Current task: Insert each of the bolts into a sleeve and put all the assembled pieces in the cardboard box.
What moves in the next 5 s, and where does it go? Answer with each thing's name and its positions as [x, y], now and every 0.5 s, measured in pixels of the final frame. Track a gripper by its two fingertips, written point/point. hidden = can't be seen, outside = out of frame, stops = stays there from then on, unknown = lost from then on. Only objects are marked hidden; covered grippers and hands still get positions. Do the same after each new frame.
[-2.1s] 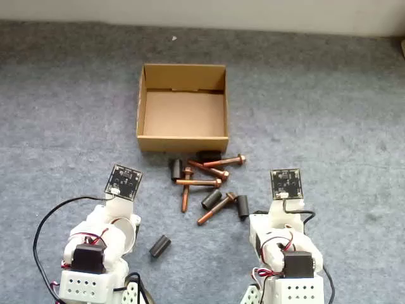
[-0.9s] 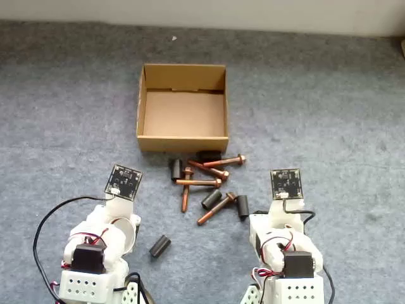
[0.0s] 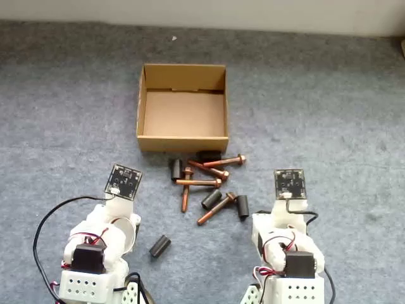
black sleeve: [242, 206] [242, 206] hidden hidden hidden hidden hidden [255, 195] [273, 192] [295, 189] [308, 189]
left gripper: [118, 219]/[125, 221] [118, 219]/[125, 221] [118, 219]/[125, 221] [118, 219]/[125, 221] [118, 219]/[125, 221] [118, 219]/[125, 221] [115, 212]/[123, 213] [111, 203]/[119, 204] [129, 185]/[138, 190] [170, 192]/[180, 203] [197, 197]/[211, 213]
right gripper: [271, 216]/[278, 215] [286, 200]/[294, 198] [274, 192]/[286, 189] [244, 197]/[262, 193] [236, 204]/[255, 199] [236, 208]/[251, 205] [242, 205]/[255, 202] [249, 200]/[262, 198] [267, 196]/[279, 197] [288, 192]/[300, 196] [301, 191]/[312, 197]

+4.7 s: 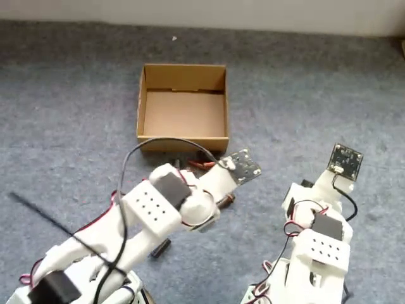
black sleeve: [304, 188] [311, 190] [311, 190] [311, 190] [311, 190] [306, 187] [269, 171] [216, 167] [189, 169] [176, 173] hidden
copper bolt: [216, 208] [216, 208] [216, 208] hidden hidden hidden hidden [164, 146] [158, 140] [162, 143] [169, 155]
left gripper: [187, 196]/[200, 210] [204, 197]/[219, 215] [210, 197]/[223, 212] [210, 195]/[221, 207] [209, 192]/[217, 201] [202, 184]/[208, 191] [174, 157]/[183, 161] [158, 138]/[170, 142] [151, 133]/[166, 135] [153, 134]/[170, 137] [160, 146]/[179, 148]
right gripper: [297, 191]/[309, 195] [303, 192]/[315, 198] [303, 192]/[315, 198] [303, 192]/[315, 198] [303, 192]/[315, 198] [298, 189]/[310, 194] [262, 174]/[275, 176] [208, 171]/[224, 168] [180, 174]/[197, 166] [167, 180]/[182, 168] [168, 182]/[182, 170]

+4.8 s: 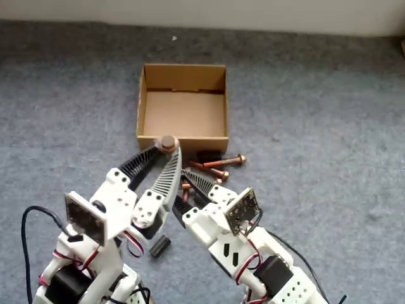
black sleeve: hidden hidden hidden hidden hidden [211, 130] [204, 101] hidden [202, 122] stops
copper bolt: [168, 154] [170, 156] [171, 158] [181, 152] [196, 142] [211, 131] [204, 103] hidden [203, 123] stops
left gripper: [159, 145]/[178, 148] [161, 146]/[180, 149] [162, 148]/[181, 151] [148, 159]/[165, 161] [124, 176]/[139, 178] [100, 194]/[112, 194] [103, 198]/[114, 199] stops
right gripper: [168, 182]/[182, 170] [168, 182]/[183, 170] [168, 182]/[183, 170] [176, 171]/[191, 161] [188, 152]/[204, 145] [201, 133]/[218, 130] [193, 105]/[210, 103] [197, 124]/[215, 120] [199, 167]/[218, 158] [197, 202]/[213, 188] [197, 206]/[212, 192]

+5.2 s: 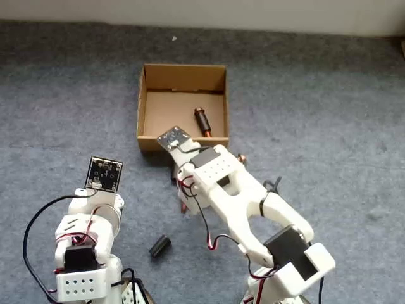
black sleeve: hidden hidden hidden hidden hidden [267, 198] [273, 197] [280, 195] stops
left gripper: [104, 199]/[116, 201] [104, 199]/[116, 201] [104, 199]/[116, 201] [104, 199]/[116, 201] [106, 193]/[117, 196] [110, 179]/[125, 188] [134, 167]/[148, 181] [177, 162]/[185, 179] [197, 171]/[203, 188] [205, 178]/[208, 187] [201, 163]/[204, 171]
right gripper: [196, 205]/[211, 191] [194, 197]/[209, 184] [196, 206]/[210, 194] [199, 208]/[210, 197] [211, 194]/[222, 187] [244, 195]/[257, 193] [266, 200]/[280, 201] [273, 198]/[287, 200] stops

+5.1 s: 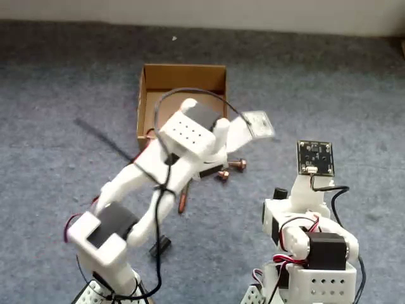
black sleeve: [280, 198] [260, 198] [240, 199] [210, 200] hidden hidden hidden hidden hidden [185, 195] [197, 163]
copper bolt: hidden hidden [166, 149] [159, 153] [163, 160] [173, 171] [183, 179] [186, 182] [184, 189] [186, 188] [198, 159]
left gripper: [200, 159]/[202, 167] [178, 149]/[188, 155] [156, 139]/[173, 144] [147, 141]/[170, 146] [150, 148]/[176, 153] [161, 157]/[187, 165] [171, 165]/[197, 175] [174, 168]/[200, 178] [173, 175]/[200, 184] [166, 180]/[193, 187] [132, 180]/[159, 183]
right gripper: [272, 201]/[287, 202] [251, 202]/[267, 198] [230, 203]/[247, 194] [201, 206]/[218, 194] [184, 211]/[202, 196] [176, 219]/[195, 199] [170, 225]/[189, 201] [173, 224]/[191, 200] [175, 220]/[192, 198] [178, 210]/[195, 190] [190, 173]/[207, 160]

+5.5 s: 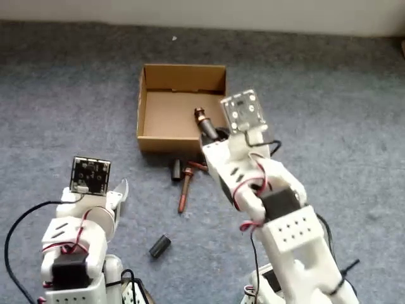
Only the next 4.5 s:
black sleeve: [202, 122] hidden hidden [214, 119] [214, 119] [214, 119] hidden hidden hidden [214, 119]
copper bolt: [203, 123] hidden hidden [214, 122] [214, 122] [214, 122] hidden hidden hidden [214, 122]
black sleeve: [209, 130] [199, 129] [189, 129] [186, 130] stops
copper bolt: [210, 130] [200, 130] [190, 129] [187, 130] hidden hidden hidden [187, 130] stops
black sleeve: [176, 170] [176, 170] [176, 170] [176, 170] hidden hidden hidden hidden hidden [221, 277]
copper bolt: [185, 190] [185, 190] [185, 190] [185, 190] [185, 190] [195, 191] [201, 196] [204, 203] stops
left gripper: [98, 180]/[125, 179] [103, 189]/[131, 190] [108, 198]/[136, 201] [105, 196]/[133, 198] [104, 195]/[132, 197] [104, 195]/[132, 197] [104, 195]/[132, 197] [104, 195]/[132, 197] [107, 186]/[133, 191] [109, 177]/[134, 185]
right gripper: [202, 136]/[218, 129] [201, 129]/[220, 122] [200, 122]/[221, 115] [180, 155]/[200, 149] [168, 172]/[189, 166] [169, 176]/[185, 172] [181, 178]/[195, 175] [200, 181]/[213, 177] [225, 194]/[237, 191] [251, 206]/[262, 205]

